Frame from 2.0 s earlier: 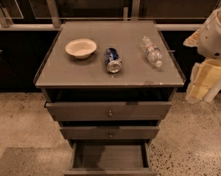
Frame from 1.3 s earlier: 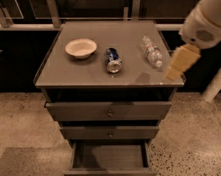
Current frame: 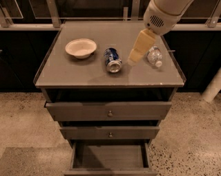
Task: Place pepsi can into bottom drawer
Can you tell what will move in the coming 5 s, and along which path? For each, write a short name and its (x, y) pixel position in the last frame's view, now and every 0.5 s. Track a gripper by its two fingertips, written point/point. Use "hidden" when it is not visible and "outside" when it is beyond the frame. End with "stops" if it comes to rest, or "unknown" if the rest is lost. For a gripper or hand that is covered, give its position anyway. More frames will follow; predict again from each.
robot gripper with yellow fingers: (131, 63)/(152, 32) (117, 62)/(139, 36) (102, 62)/(126, 40) (104, 61)/(126, 40) (104, 60)/(125, 41) (103, 59)/(124, 42) (100, 64)/(122, 48) (99, 68)/(119, 53) (101, 68)/(117, 55) (104, 66)/(116, 56) (105, 65)/(115, 56)

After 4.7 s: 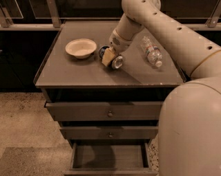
blue pepsi can: (111, 57) (112, 57) (118, 60) (130, 68) (145, 78) (146, 81) (153, 91) (157, 114) (156, 130) (156, 132) (160, 139)
robot gripper with yellow fingers: (105, 66)/(115, 56) (105, 65)/(115, 56) (112, 68)/(121, 58) (122, 74)/(131, 63) (135, 83)/(142, 70) (136, 86)/(143, 74) (141, 95)/(148, 83) (145, 118)/(150, 107) (145, 133)/(148, 122) (146, 135)/(149, 125) (149, 141)/(152, 132)

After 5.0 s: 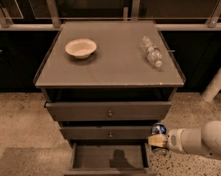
blue pepsi can: (160, 139) (153, 152) (150, 157) (149, 159) (143, 158) (138, 158) (137, 159) (134, 157) (130, 154) (127, 153) (126, 154)
robot gripper with yellow fingers: (149, 141)/(152, 132) (143, 152)/(146, 145) (141, 157)/(144, 150) (141, 158)/(143, 151) (136, 157)/(138, 151) (131, 157)/(133, 152) (130, 158)/(132, 153) (128, 156)/(130, 152) (124, 154)/(126, 149) (122, 153)/(124, 149) (121, 153)/(123, 149)

